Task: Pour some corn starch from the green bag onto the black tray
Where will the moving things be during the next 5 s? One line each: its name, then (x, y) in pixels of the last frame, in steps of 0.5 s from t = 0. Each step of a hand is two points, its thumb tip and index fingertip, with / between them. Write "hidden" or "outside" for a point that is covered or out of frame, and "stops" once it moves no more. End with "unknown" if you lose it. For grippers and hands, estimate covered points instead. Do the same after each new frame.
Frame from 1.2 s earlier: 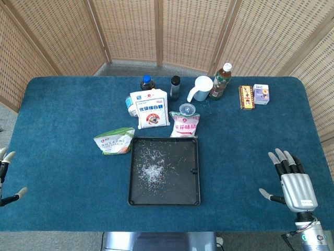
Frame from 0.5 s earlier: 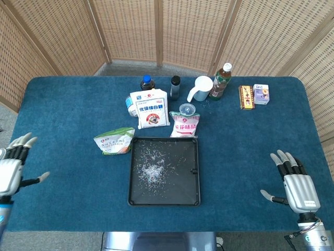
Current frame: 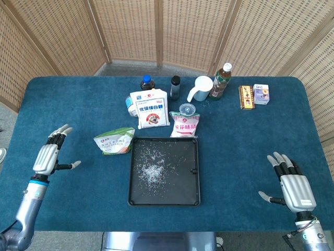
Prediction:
green and white corn starch bag: (115, 141) (115, 141) (116, 139) (114, 133) (104, 138) (116, 149) (131, 155) (137, 156) (137, 156) (139, 157) (143, 159)
left robot hand: (80, 162)/(72, 128) (101, 156)/(95, 124) (112, 155)/(110, 131) (110, 147)/(108, 134) (94, 147)/(95, 131) (99, 142)/(108, 140) (111, 134)/(123, 138) (117, 134)/(130, 135) (120, 137)/(131, 137) (125, 139)/(135, 140) (127, 143)/(139, 142)
right robot hand: (259, 192)/(268, 156) (258, 192)/(266, 157) (258, 193)/(266, 158) (257, 193)/(266, 158) (257, 193)/(265, 157) (255, 192)/(263, 157) (255, 192)/(263, 157) (255, 193)/(263, 157) (254, 194)/(261, 158) stops

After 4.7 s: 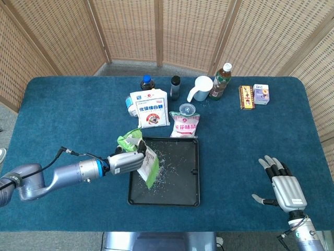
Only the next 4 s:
green and white corn starch bag: (140, 157) (145, 161) (144, 151) (120, 134) (111, 125) (114, 131) (118, 152) (121, 164) (121, 170)
left robot hand: (127, 140)/(138, 141) (128, 144)/(139, 143) (116, 131)/(133, 136) (112, 144)/(112, 129) (107, 141)/(103, 125) (111, 145)/(108, 131) (111, 140)/(109, 126) (82, 152)/(76, 125) (48, 168)/(35, 134)

